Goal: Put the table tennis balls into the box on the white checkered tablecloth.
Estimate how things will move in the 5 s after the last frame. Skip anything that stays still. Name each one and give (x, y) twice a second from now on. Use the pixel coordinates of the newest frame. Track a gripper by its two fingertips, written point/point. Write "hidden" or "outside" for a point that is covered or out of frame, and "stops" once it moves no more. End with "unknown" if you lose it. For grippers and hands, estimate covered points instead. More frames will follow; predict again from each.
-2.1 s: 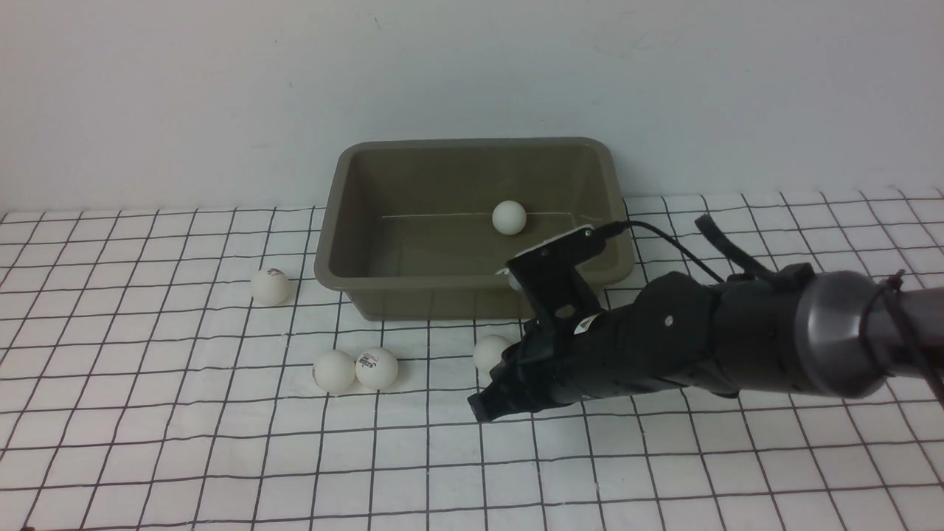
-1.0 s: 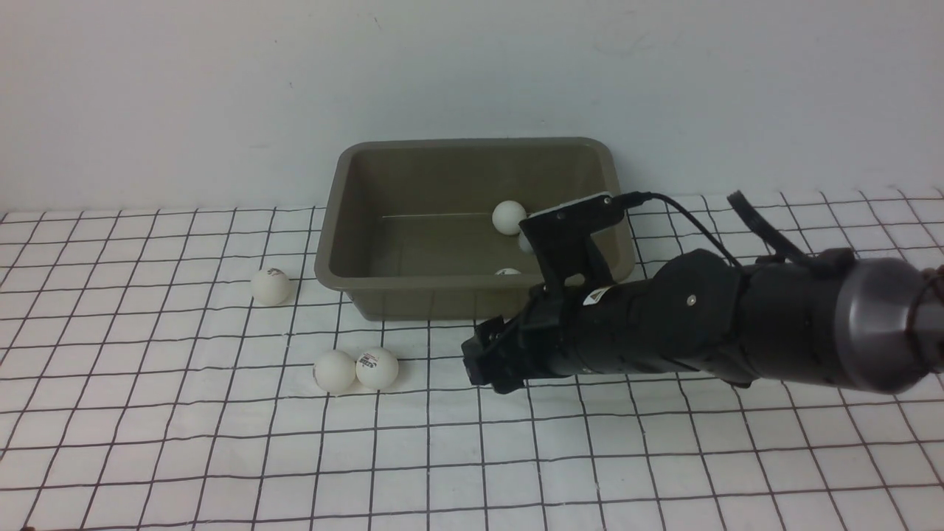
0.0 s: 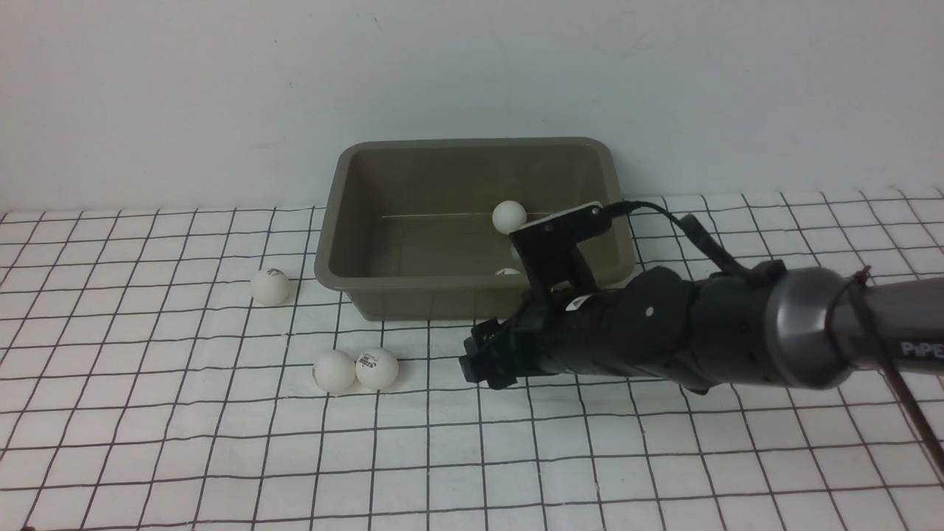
white table tennis ball: hidden hidden hidden hidden hidden (563, 215) (562, 242) (564, 243) (566, 236) (563, 246) (560, 249)
robot's right gripper: (475, 350)/(522, 329) (455, 343)/(499, 324) (469, 351)/(511, 334) (475, 358)/(506, 344) (502, 276)/(537, 257) (549, 204)/(578, 194) (572, 108)/(615, 88) outside outside outside outside

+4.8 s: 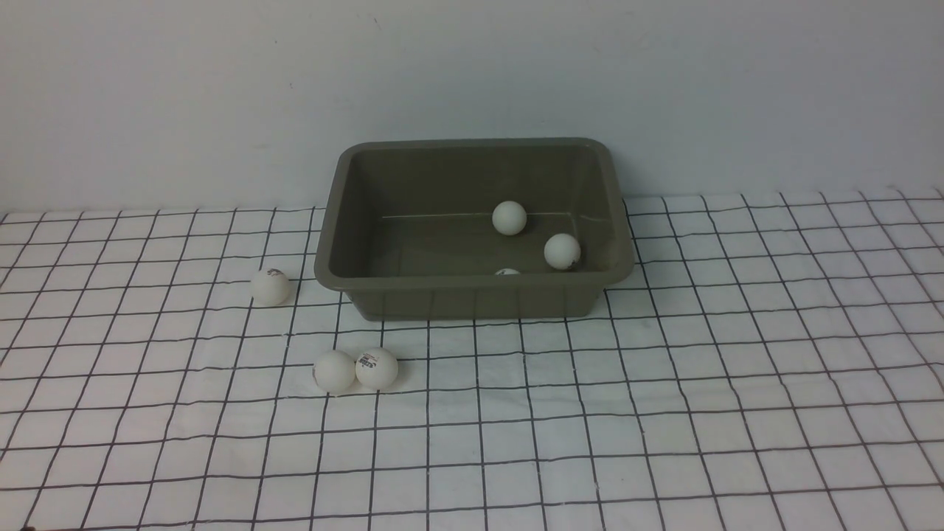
robot's left gripper: outside outside outside outside outside outside outside/(6, 495) outside outside outside/(16, 425) (15, 346)/(100, 369)

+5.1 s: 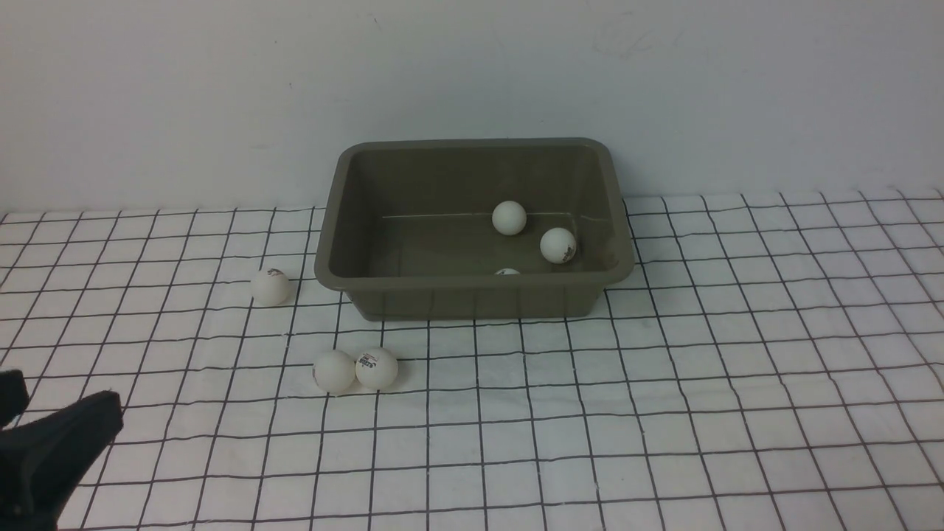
white table tennis ball: (270, 286) (270, 286) (270, 286) (270, 286) (270, 286) (270, 286) (270, 286) (268, 286) (297, 272) (346, 248) (395, 224)
robot's left gripper: outside/(85, 325) (154, 202)/(202, 252) (194, 154)/(238, 208) (225, 106)/(281, 150) (187, 153)/(230, 182) (220, 212)/(252, 240) (240, 261)/(269, 281) (261, 272)/(282, 284) (274, 166)/(296, 179) (394, 215)/(410, 236) (346, 162)/(374, 193)

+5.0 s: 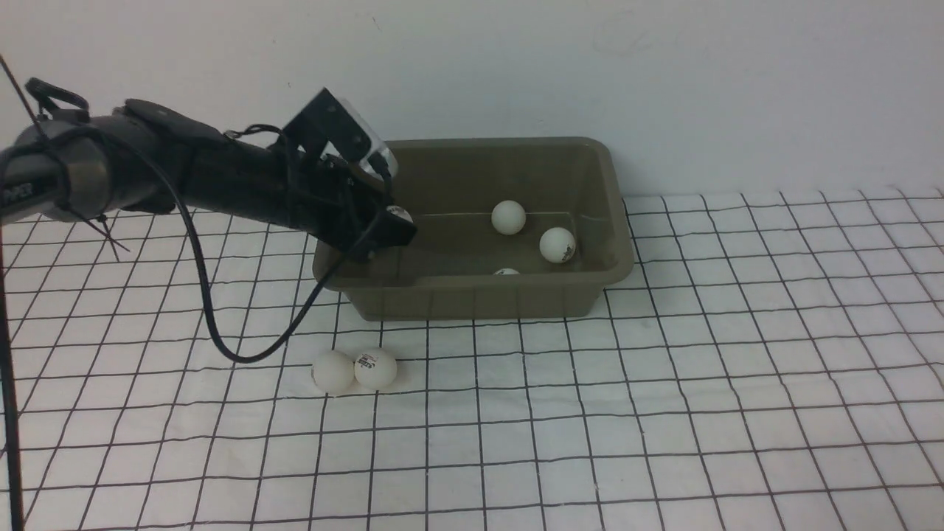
white table tennis ball: (395, 224) (383, 289) hidden hidden hidden (438, 288) hidden hidden (428, 288) stops
white table tennis ball: (335, 372) (335, 372) (335, 372) (364, 368) (394, 364) (423, 360) (425, 360) (427, 360) hidden hidden hidden
white table tennis ball: (376, 367) (376, 367) (376, 367) (405, 354) (433, 342) (462, 329) (464, 331) stops
white table tennis ball: (507, 285) (525, 285) (533, 288) stops
white table tennis ball: hidden (474, 288) (493, 286) stops
robot's left gripper: (346, 162)/(374, 193) (242, 203)/(268, 220) (236, 310)/(263, 328) (279, 352)/(305, 376) (319, 371)/(340, 397) (328, 373)/(349, 399) (413, 346)/(442, 370) (386, 365)/(420, 386) (404, 359)/(443, 383) (404, 343)/(448, 369) (414, 345)/(457, 371)

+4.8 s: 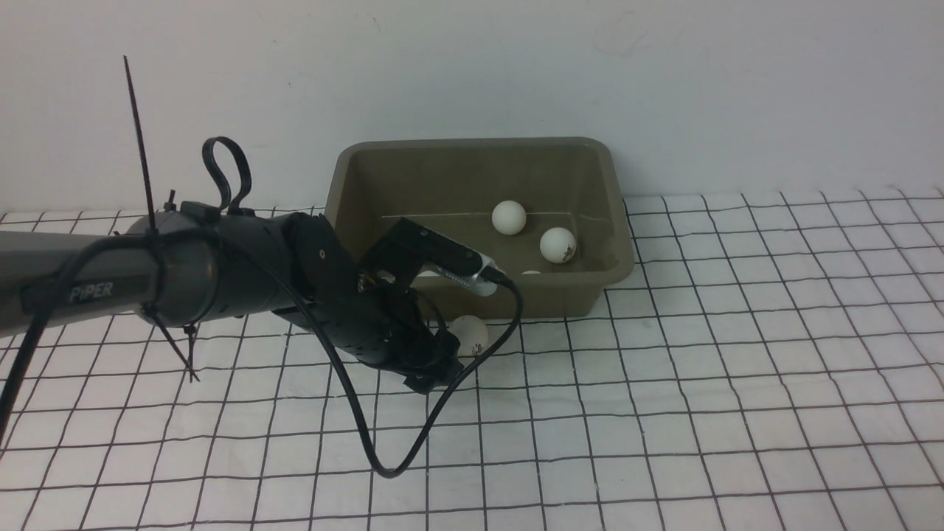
white table tennis ball: hidden hidden hidden (432, 207) (439, 214) (444, 220) hidden hidden (448, 218) stops
white table tennis ball: (493, 286) (493, 286) (493, 286) (493, 286) (503, 287) (512, 288) hidden (499, 286) stops
robot's left gripper: (414, 345)/(457, 371) (421, 364)/(448, 380) (434, 321)/(460, 344) (417, 203)/(444, 221) (439, 206)/(477, 225) (418, 296)/(454, 317) (465, 323)/(502, 352) (405, 251)/(436, 277) (338, 299)/(375, 323) (415, 342)/(450, 359) (449, 377)/(492, 397)

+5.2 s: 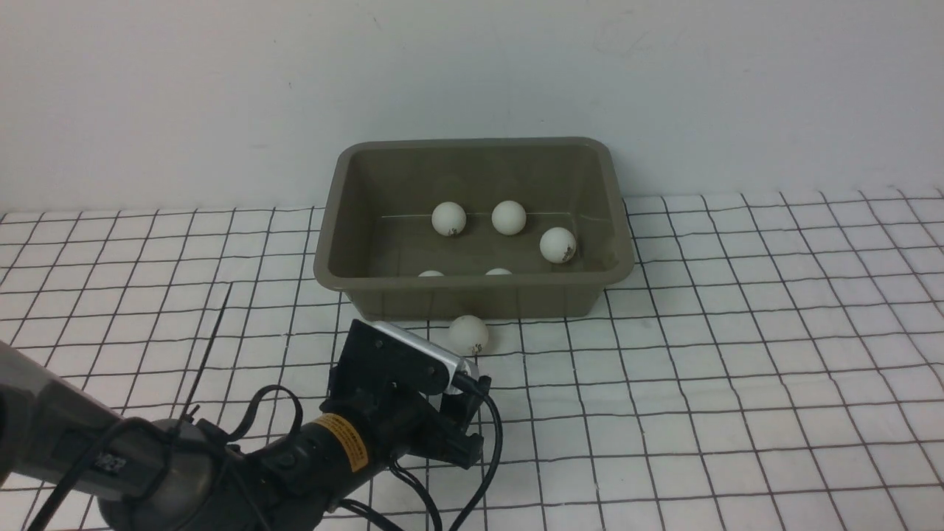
white table tennis ball: (468, 335) (468, 335) (467, 339) (464, 361) (461, 383) (450, 393) hidden hidden (402, 206) (397, 255) (392, 246)
robot's left gripper: (440, 368)/(486, 388) (452, 353)/(497, 371) (464, 329)/(508, 345) (460, 335)/(491, 343) (450, 407)/(483, 425) (479, 320)/(516, 335) (393, 161)/(431, 171) (398, 202)/(426, 225) (378, 153)/(420, 179) (370, 70)/(425, 99) (444, 76)/(509, 106)

